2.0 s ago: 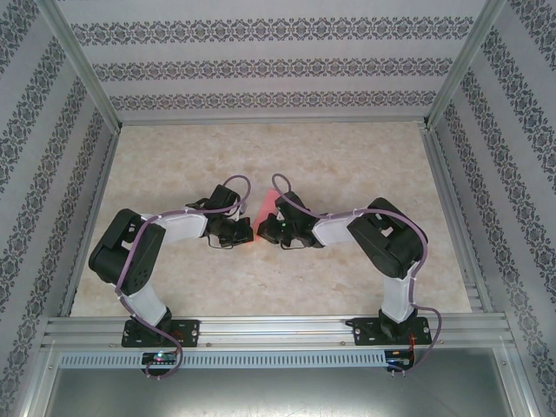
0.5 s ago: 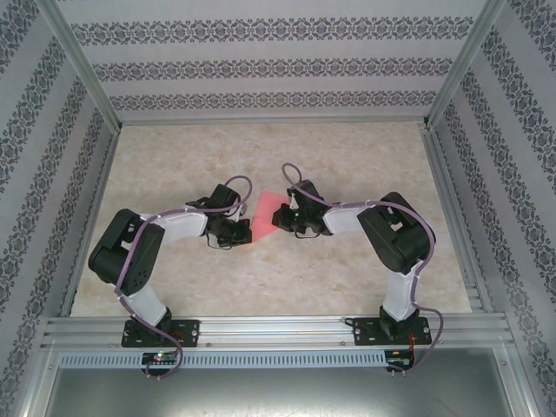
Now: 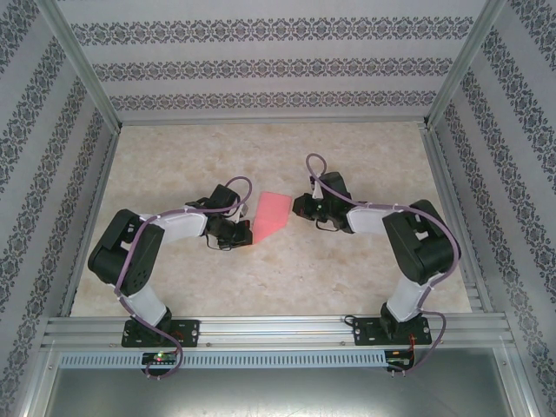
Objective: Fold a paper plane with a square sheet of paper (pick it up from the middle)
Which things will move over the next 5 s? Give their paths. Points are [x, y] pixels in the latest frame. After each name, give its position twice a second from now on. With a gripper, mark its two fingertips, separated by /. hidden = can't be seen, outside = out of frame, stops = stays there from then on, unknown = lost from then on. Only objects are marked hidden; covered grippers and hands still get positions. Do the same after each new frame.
pink folded paper: [269, 215] [269, 215] [269, 215] [269, 215] [269, 216] [273, 210] [281, 205] [288, 205] [288, 209] [288, 211] [288, 214]
robot's left gripper: [251, 243]/[251, 243] [257, 222]/[262, 221] [255, 224]/[256, 224] [254, 224]/[255, 224] [255, 224]/[255, 224] [246, 216]/[257, 214] [235, 198]/[259, 195] [248, 207]/[271, 213] [256, 214]/[274, 226] [269, 219]/[279, 228] [275, 220]/[278, 223]
robot's right gripper: [293, 207]/[294, 207] [285, 205]/[295, 211] [273, 219]/[282, 226] [277, 219]/[286, 226] [271, 216]/[278, 223] [273, 219]/[273, 220] [290, 196]/[290, 196] [286, 205]/[286, 205] [285, 209]/[285, 209] [285, 209]/[286, 210] [283, 206]/[289, 214]

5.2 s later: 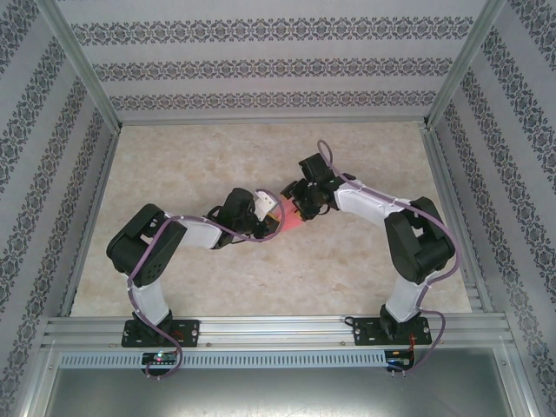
robot's left gripper: [277, 220]/[279, 223] [280, 220]/[281, 221] [276, 224]/[278, 224] [275, 222]/[278, 221] [271, 221]/[280, 221] [264, 228]/[275, 230] [268, 234]/[275, 236] [268, 234]/[271, 235] [270, 235]/[272, 235] [279, 237]/[280, 237] [277, 239]/[277, 239]
robot's right gripper: [286, 198]/[296, 211] [296, 198]/[308, 206] [287, 207]/[296, 213] [284, 208]/[293, 215] [285, 209]/[295, 216] [284, 209]/[294, 217] [284, 209]/[294, 216] [284, 209]/[294, 217] [295, 205]/[304, 213] [296, 210]/[304, 216] [290, 212]/[297, 217]

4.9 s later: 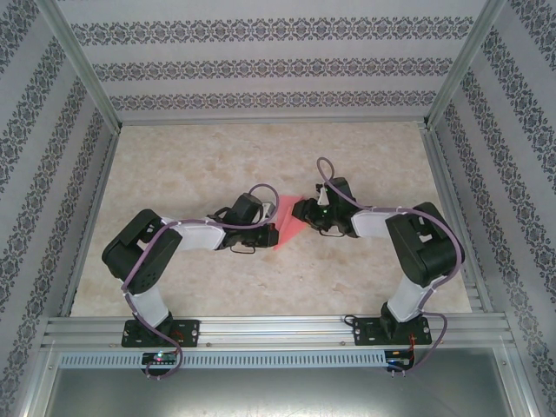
robot's left gripper: [277, 239]/[278, 239] [276, 236]/[282, 236] [281, 230]/[285, 230] [278, 228]/[278, 228] [273, 231]/[274, 231] [274, 231]/[275, 231] [277, 232]/[277, 231] [277, 231]/[278, 230] [279, 228]/[281, 228] [266, 224]/[271, 222] [274, 228]/[276, 228]
robot's right gripper: [292, 213]/[300, 218] [286, 211]/[294, 216] [285, 211]/[293, 217] [286, 211]/[294, 216] [278, 211]/[288, 216] [280, 214]/[291, 219] stops

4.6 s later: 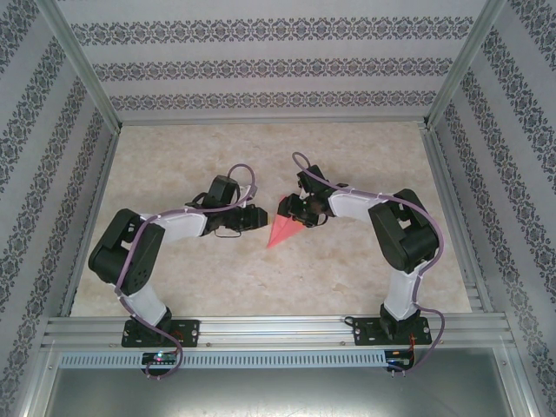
robot's left gripper: [265, 223]/[270, 222] [274, 230]/[276, 229] [274, 227]/[275, 227] [273, 228]/[275, 228] [276, 221]/[279, 221] [276, 224]/[279, 224] [276, 224]/[277, 224] [275, 226]/[277, 226] [280, 221]/[282, 221] [279, 228]/[279, 228] [278, 228]/[278, 228]

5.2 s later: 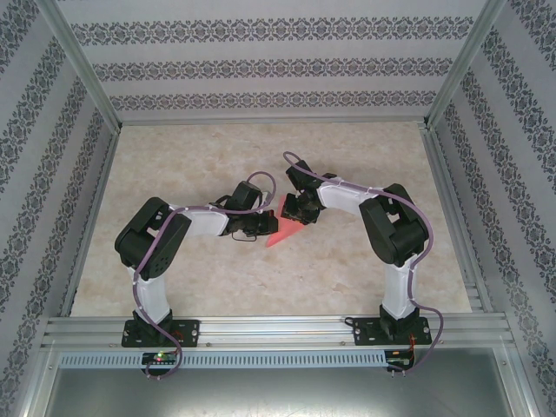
robot's right gripper: [289, 219]/[297, 222] [287, 216]/[296, 219] [290, 201]/[293, 202] [283, 221]/[283, 221] [289, 216]/[289, 216] [303, 198]/[304, 199] [284, 219]/[284, 219] [314, 201]/[315, 201] [283, 213]/[283, 214] [282, 223]/[283, 223] [283, 223]/[283, 223]

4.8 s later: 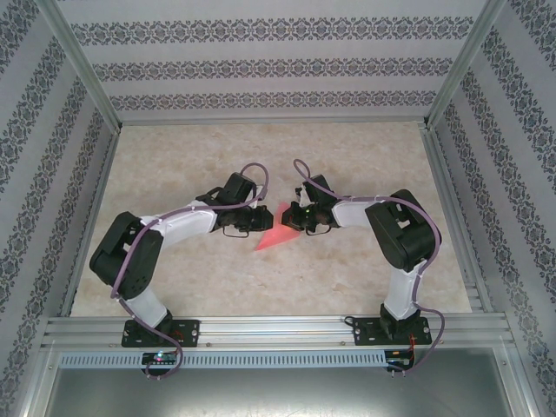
robot's left gripper: [269, 225]/[273, 225] [270, 237]/[273, 236] [269, 240]/[272, 238] [265, 244]/[267, 243] [262, 248]/[265, 247] [250, 256]/[252, 255] [267, 235]/[267, 234] [265, 242]/[266, 242] [265, 242]/[266, 242] [265, 243]/[265, 242] [259, 242]/[260, 242]
robot's right gripper: [283, 223]/[283, 223] [283, 223]/[283, 224] [283, 223]/[283, 224] [283, 224]/[283, 224] [282, 224]/[283, 224] [282, 224]/[282, 224] [282, 223]/[282, 224] [282, 223]/[282, 223] [273, 229]/[273, 229] [276, 228]/[276, 229] [310, 202]/[310, 202]

